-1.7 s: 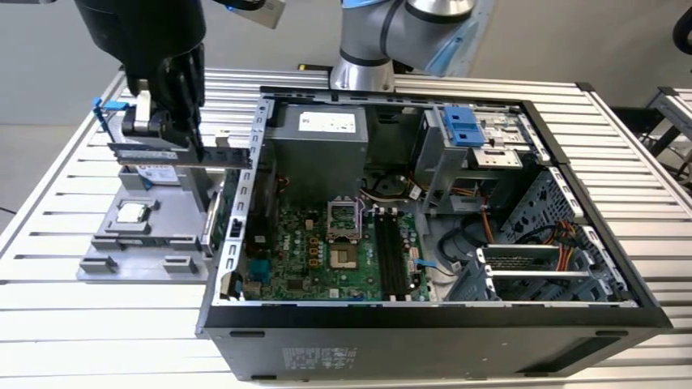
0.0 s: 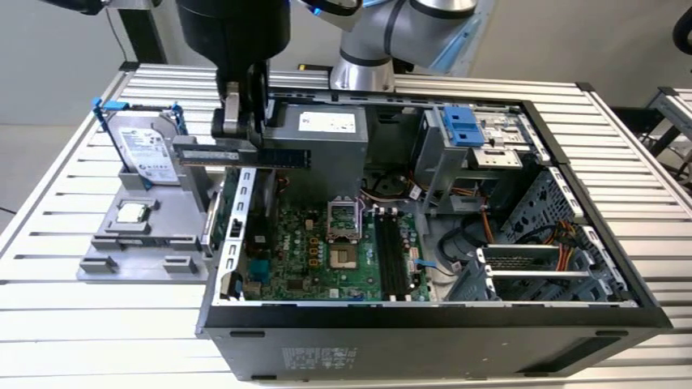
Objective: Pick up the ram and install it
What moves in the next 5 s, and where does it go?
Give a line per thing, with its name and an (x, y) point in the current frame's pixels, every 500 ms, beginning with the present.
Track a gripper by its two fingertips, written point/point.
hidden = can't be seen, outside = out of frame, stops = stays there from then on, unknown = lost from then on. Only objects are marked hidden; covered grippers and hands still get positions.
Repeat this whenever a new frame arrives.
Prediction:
RAM stick: (242, 157) (248, 157) (253, 157) (264, 157) (277, 157) (290, 157) (302, 157) (323, 157) (341, 158) (358, 158) (373, 159)
gripper: (255, 157)/(255, 157) (265, 157)/(265, 157) (268, 157)/(268, 157) (268, 157)/(268, 157) (274, 157)/(274, 157) (292, 157)/(292, 157) (313, 158)/(313, 158) (334, 158)/(334, 158) (351, 158)/(351, 158) (367, 159)/(367, 159) (384, 159)/(384, 159)

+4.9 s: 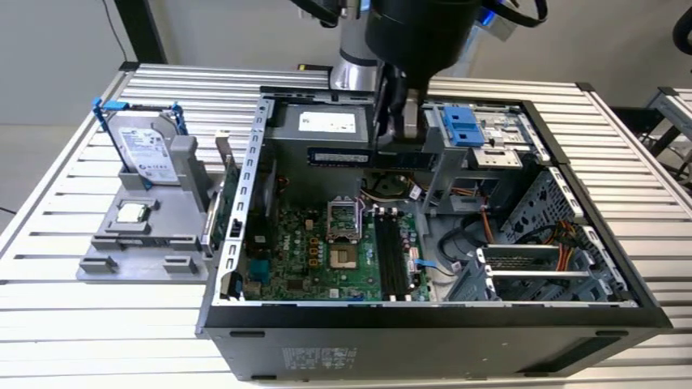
RAM stick: (371, 159) (383, 160) (396, 161) (408, 162) (419, 163) (420, 164) (422, 165) stops
gripper: (380, 159)/(380, 159) (397, 160)/(397, 160) (410, 161)/(410, 161) (419, 162)/(419, 162) (429, 163)/(429, 163) (431, 165)/(431, 165) stops

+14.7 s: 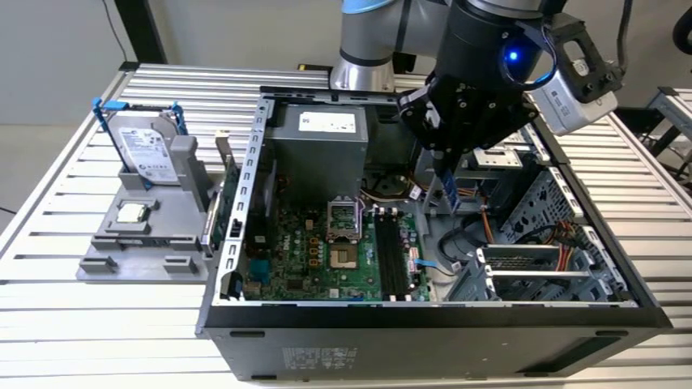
RAM stick: (441, 164) (441, 164) (440, 166) (438, 171) (436, 174) (436, 175) (435, 176) (434, 180) (431, 186) (428, 193) (425, 200)
gripper: (443, 169)/(443, 169) (443, 169)/(443, 169) (442, 172)/(442, 172) (441, 177)/(441, 177) (440, 180)/(440, 180) (440, 180)/(440, 180) (440, 181)/(440, 181) (438, 185)/(438, 185) (436, 189)/(436, 189) (433, 195)/(433, 195) (429, 202)/(429, 202)

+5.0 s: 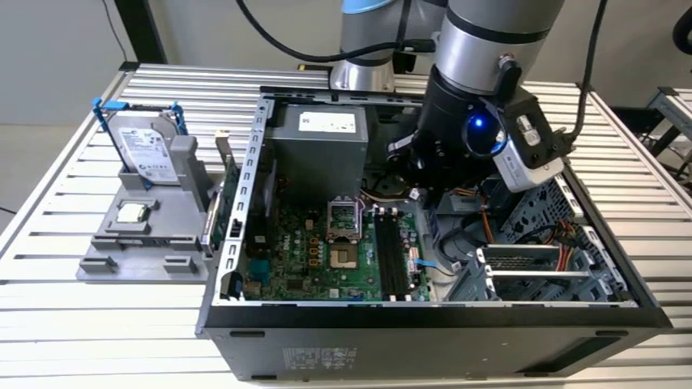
RAM stick: (425, 200) (422, 205) (419, 210) (417, 213) (415, 218) (413, 223) (412, 227) (411, 233) (410, 238) (409, 244) (408, 250)
gripper: (429, 202)/(429, 202) (424, 207)/(424, 207) (421, 212)/(421, 212) (419, 216)/(419, 216) (417, 221)/(417, 221) (415, 225)/(415, 225) (414, 227)/(414, 227) (413, 231)/(413, 231) (412, 237)/(412, 237) (412, 246)/(412, 246) (410, 248)/(410, 248)

